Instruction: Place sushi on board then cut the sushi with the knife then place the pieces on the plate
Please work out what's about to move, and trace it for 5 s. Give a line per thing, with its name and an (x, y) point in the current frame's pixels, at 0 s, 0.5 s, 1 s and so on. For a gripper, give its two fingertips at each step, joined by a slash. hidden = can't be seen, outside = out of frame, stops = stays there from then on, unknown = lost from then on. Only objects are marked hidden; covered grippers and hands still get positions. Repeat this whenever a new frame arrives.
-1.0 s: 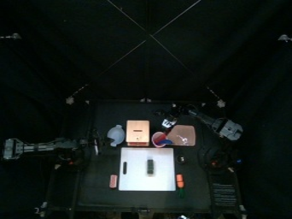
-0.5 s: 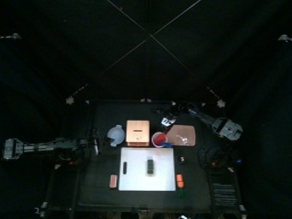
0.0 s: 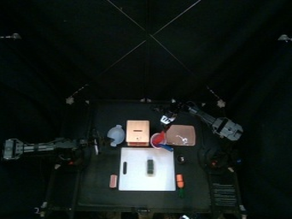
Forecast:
red plastic knife: (161, 135) (161, 134) (167, 133) (173, 132) (173, 133) (169, 135) (165, 136) (157, 144) (156, 149) (159, 149) (160, 150)
blue plastic knife: (164, 147) (163, 143) (163, 142) stops
right gripper: (164, 132)/(163, 131) (165, 130)/(164, 129) (172, 131)/(171, 129) (179, 131)/(179, 130) (180, 133)/(180, 131) (176, 136)/(176, 134) (172, 138)/(173, 137) (164, 146)/(164, 144) (163, 151)/(163, 149) (165, 152)/(166, 150) (166, 152)/(167, 151)

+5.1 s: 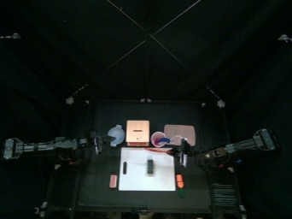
red plastic knife: (160, 151) (160, 150) (160, 152) (158, 154) (156, 155) stops
left gripper: (116, 139)/(116, 138) (117, 142)/(117, 140) (121, 148)/(121, 142) (124, 153)/(124, 142) (127, 156)/(128, 144) (131, 158)/(131, 145) (134, 158)/(135, 146) (141, 158)/(141, 146) (144, 160)/(145, 148) (142, 159)/(143, 147) (145, 156)/(145, 150)
right gripper: (166, 153)/(167, 151) (166, 153)/(167, 151) (166, 154)/(166, 152) (164, 156)/(164, 154) (161, 156)/(162, 155) stops

